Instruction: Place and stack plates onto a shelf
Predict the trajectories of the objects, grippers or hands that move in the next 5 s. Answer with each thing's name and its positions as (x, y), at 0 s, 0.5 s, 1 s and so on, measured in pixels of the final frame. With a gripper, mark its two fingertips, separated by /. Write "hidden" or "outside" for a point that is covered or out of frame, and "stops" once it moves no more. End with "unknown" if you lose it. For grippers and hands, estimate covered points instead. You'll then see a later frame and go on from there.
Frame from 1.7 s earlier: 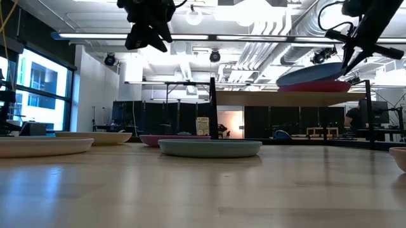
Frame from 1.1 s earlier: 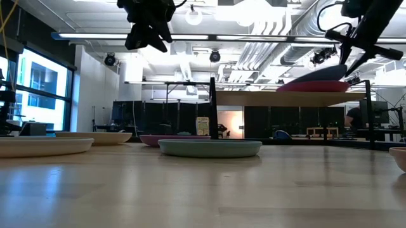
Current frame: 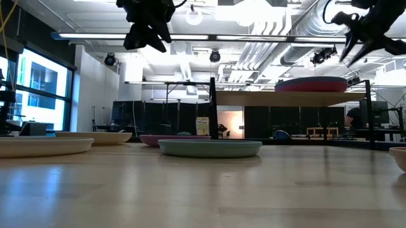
robot's left gripper: (165, 51)/(170, 43) (142, 55)/(146, 47) (132, 51)/(134, 42) (129, 52)/(131, 43) (141, 66)/(139, 61) (153, 98)/(149, 98) (152, 118)/(148, 120) (150, 124)/(146, 125) (156, 130)/(152, 132) (142, 140)/(138, 142) (149, 141)/(145, 144)
robot's right gripper: (340, 63)/(346, 66) (343, 38)/(347, 43) (323, 13)/(325, 19) outside outside outside outside outside stops

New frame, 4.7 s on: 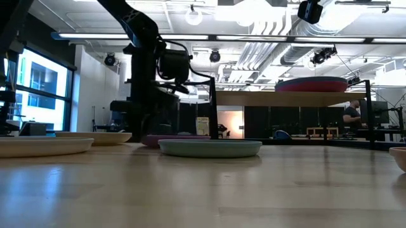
purple plate: (175, 141) (174, 141) (163, 139) (163, 126) (173, 96) (182, 66) (192, 44) (203, 57) (207, 63) (209, 63) (211, 64)
robot's left gripper: (144, 139)/(139, 141) (150, 141)/(146, 143) (148, 142)/(148, 142) (152, 123)/(152, 123) (151, 79)/(151, 79) (147, 53)/(147, 53) (165, 49)/(165, 49) (170, 65)/(170, 65) stops
robot's right gripper: outside outside outside outside outside/(273, 9) (257, 9)/(259, 20) (253, 18)/(256, 29) (260, 38)/(266, 47) (250, 55)/(257, 64) (243, 64)/(250, 72) (245, 69)/(246, 70)

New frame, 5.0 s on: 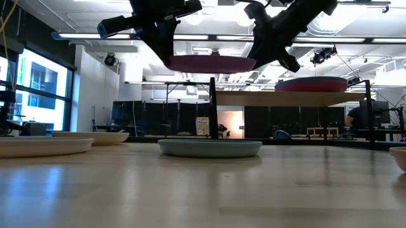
purple plate: (211, 64) (214, 65) (214, 65) (215, 64) (226, 54) (237, 44) (271, 43) (293, 57) (303, 63) (308, 69) (311, 75)
robot's left gripper: (171, 65)/(171, 66) (175, 64)/(173, 65) (172, 66)/(170, 67) (173, 69)/(167, 71) (186, 46)/(183, 47) (184, 36)/(181, 37) (175, 30)/(173, 31) (162, 35)/(160, 36) (142, 31)/(139, 33) (132, 13)/(131, 14) (130, 10)/(129, 11)
robot's right gripper: (245, 69)/(246, 70) (246, 70)/(246, 70) (245, 69)/(245, 69) (245, 69)/(245, 69) (247, 67)/(247, 67) (266, 53)/(266, 53) (299, 49)/(299, 49) (325, 57)/(325, 57) (335, 61)/(335, 61) (340, 68)/(340, 68) (344, 74)/(344, 74)

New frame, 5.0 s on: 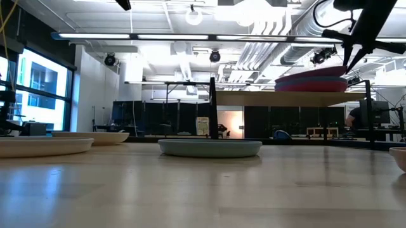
robot's left gripper: (130, 10)/(129, 11) (130, 10)/(129, 11) (131, 10)/(129, 11) (129, 13)/(128, 12) (118, 16)/(119, 13) (116, 17)/(120, 13) (118, 26)/(122, 24) (116, 32)/(120, 31) (106, 50)/(110, 50) (99, 93)/(104, 94) (89, 118)/(93, 120)
robot's right gripper: (344, 74)/(344, 74) (342, 73)/(347, 75) (337, 71)/(345, 74) (316, 53)/(322, 58) (310, 41)/(315, 48) (294, 6)/(296, 15) outside outside outside/(248, 3) stops

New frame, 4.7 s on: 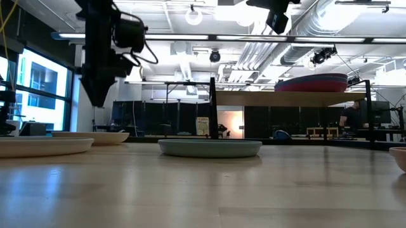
pale yellow plate: (91, 138) (91, 138) (88, 135) (85, 133) (80, 134) (77, 131) (89, 117) (116, 93) (143, 66) (169, 38) (179, 48)
robot's left gripper: (96, 106)/(101, 108) (86, 124)/(90, 126) (77, 133)/(80, 135) (70, 143)/(73, 146) (78, 141)/(79, 143) (76, 140)/(76, 141) (93, 117)/(93, 117) (105, 87)/(105, 87) (121, 59)/(121, 59) (140, 34)/(140, 34) (133, 45)/(133, 45)
robot's right gripper: outside/(248, 2) outside/(248, 2) outside/(248, 2) outside/(248, 2) outside/(248, 2) outside/(248, 2) (246, 1)/(245, 11) (243, 15)/(245, 27) (240, 9)/(242, 20) (239, 4)/(241, 15) (231, 32)/(236, 42)

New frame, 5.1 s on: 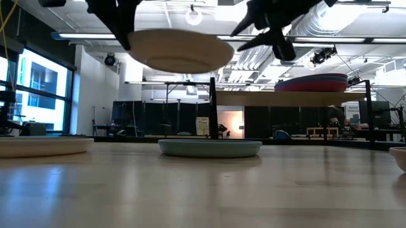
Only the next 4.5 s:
pale yellow plate: (180, 51) (182, 57) (188, 55) (191, 56) (193, 61) (212, 57) (244, 44) (275, 31) (304, 38) (315, 43)
robot's left gripper: (132, 51)/(132, 51) (132, 58)/(132, 58) (140, 56)/(140, 57) (143, 55)/(143, 55) (143, 60)/(135, 61) (142, 29)/(131, 25) (120, 30)/(110, 29) (121, 20)/(112, 20) (118, 9)/(111, 7) (123, 9)/(116, 8)
robot's right gripper: (231, 39)/(237, 49) (230, 66)/(237, 75) (227, 67)/(232, 72) (229, 70)/(229, 71) (230, 72)/(230, 72) (241, 73)/(241, 73) (271, 50)/(271, 50) (305, 36)/(305, 36) (340, 46)/(340, 46) (348, 49)/(348, 49)

